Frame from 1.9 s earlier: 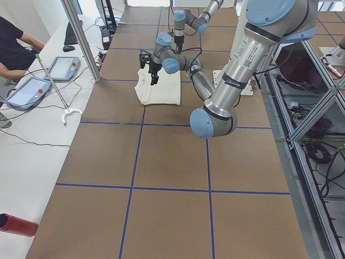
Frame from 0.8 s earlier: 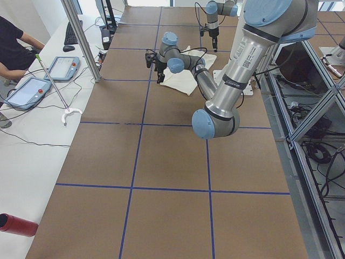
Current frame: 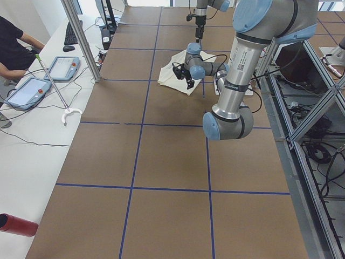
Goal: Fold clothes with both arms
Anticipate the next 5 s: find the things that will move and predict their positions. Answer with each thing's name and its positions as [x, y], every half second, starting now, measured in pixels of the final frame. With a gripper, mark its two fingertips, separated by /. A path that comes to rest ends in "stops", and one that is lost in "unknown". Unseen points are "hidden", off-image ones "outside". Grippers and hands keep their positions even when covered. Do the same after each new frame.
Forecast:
cream cloth garment: [185, 72] [185, 72] [185, 72] [185, 72] [179, 74] [172, 77] [167, 79] [163, 80] [159, 81] stops
robot's left gripper: [192, 92]/[186, 83] [193, 95]/[187, 88] [191, 97]/[187, 91] [189, 94]/[189, 93] [174, 93]/[174, 92] [152, 92]/[152, 92] [133, 87]/[133, 87] [125, 89]/[125, 89] [123, 93]/[122, 90] [124, 90]/[124, 80] [139, 88]/[140, 77]
robot's right gripper: [195, 43]/[198, 40] [192, 44]/[196, 41] [192, 44]/[195, 41] [192, 43]/[195, 41] [191, 43]/[195, 40] [190, 42]/[194, 40] [188, 41]/[192, 39] [188, 42]/[192, 39] [187, 44]/[191, 41] [182, 50]/[186, 47] [179, 60]/[181, 54]

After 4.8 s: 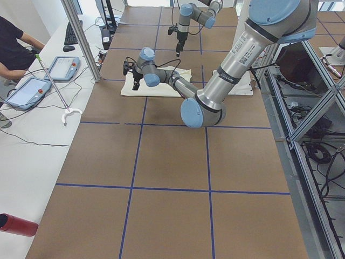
robot's left gripper: [132, 90]/[132, 79] [153, 81]/[154, 69] [161, 79]/[162, 68] [163, 80]/[164, 69] stops
robot's right gripper: [178, 57]/[182, 52] [184, 65]/[184, 58] [187, 73]/[185, 65] [186, 76]/[184, 67] [186, 75]/[184, 67] [185, 73]/[183, 64] [179, 65]/[178, 56] [174, 62]/[172, 53] [166, 73]/[165, 65] stops

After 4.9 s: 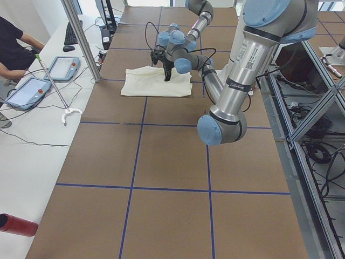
robot's left gripper: [165, 81]/[166, 69] [165, 81]/[166, 70] [166, 81]/[166, 69] [168, 81]/[168, 70] [182, 88]/[178, 77] [191, 96]/[185, 86] [191, 97]/[186, 89] [189, 97]/[185, 91] [188, 95]/[187, 93] [188, 91]/[188, 91] [188, 90]/[188, 90]
robot's right gripper: [166, 75]/[165, 67] [164, 72]/[163, 63] [161, 62]/[160, 53] [157, 59]/[156, 51] [168, 57]/[167, 50] [177, 57]/[176, 51] [177, 57]/[177, 51] [177, 57]/[177, 51] [178, 57]/[177, 51] [179, 59]/[179, 52] [183, 66]/[186, 60]

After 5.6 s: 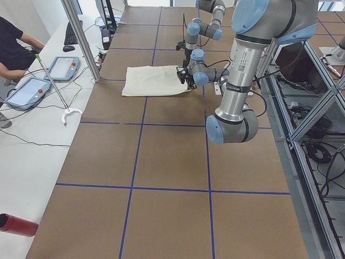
cream cloth garment: [157, 81] [157, 81] [157, 81] [157, 81] [157, 81] [157, 81] [157, 81] [157, 81] [157, 81] [157, 81] [168, 81]
robot's left gripper: [188, 89]/[188, 89] [188, 89]/[188, 89] [188, 89]/[188, 88] [188, 89]/[188, 89] [188, 89]/[188, 89] [188, 89]/[188, 89] [188, 89]/[188, 89] [188, 89]/[188, 89] [188, 89]/[188, 89] [188, 89]/[188, 88] [194, 84]/[194, 84]
robot's right gripper: [185, 72]/[190, 66] [185, 74]/[190, 68] [184, 74]/[190, 69] [184, 76]/[190, 70] [183, 76]/[189, 70] [184, 76]/[190, 70] [184, 76]/[190, 70] [185, 75]/[189, 72] [185, 74]/[186, 72] [185, 73]/[185, 72] [191, 69]/[191, 69]

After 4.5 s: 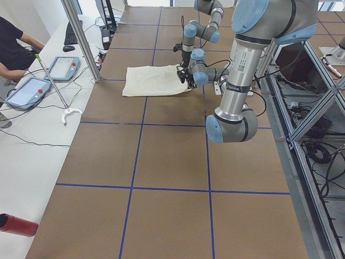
cream cloth garment: [157, 81] [169, 81] [176, 82] [174, 82] [171, 83] [166, 84] [163, 85] [161, 84] stops
robot's left gripper: [188, 88]/[188, 88] [195, 84]/[195, 83] [211, 77]/[211, 77] [202, 76]/[201, 76] [179, 77]/[178, 77] [157, 83]/[157, 83] [149, 90]/[147, 87] [143, 96]/[141, 85] [157, 91]/[155, 78] [160, 94]/[158, 81] [162, 90]/[161, 77]
robot's right gripper: [185, 73]/[185, 72] [192, 69]/[192, 69] [201, 65]/[202, 65] [189, 62]/[189, 62] [170, 62]/[170, 62] [155, 69]/[155, 68] [147, 71]/[149, 70] [139, 62]/[146, 59] [137, 52]/[143, 47] [138, 43]/[143, 39] [137, 42]/[143, 38]

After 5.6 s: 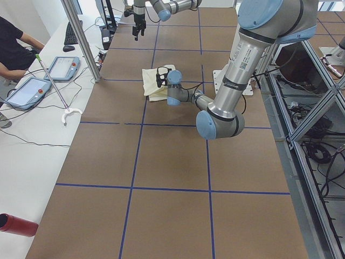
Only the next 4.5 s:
robot's left gripper: [172, 86]/[170, 74] [182, 84]/[181, 71] [186, 86]/[185, 74] [166, 96]/[167, 82] [126, 115]/[133, 103] [108, 141]/[120, 131] [122, 163]/[137, 150] [135, 179]/[148, 164] [142, 193]/[150, 175] [142, 192]/[149, 173]
robot's right gripper: [137, 42]/[143, 37] [137, 41]/[142, 37] [137, 40]/[142, 35] [140, 35]/[144, 30] [146, 26]/[147, 20] [157, 15]/[156, 10] [169, 8]/[168, 4] [174, 7]/[173, 3] [176, 5]/[176, 1] [178, 4]/[178, 0]

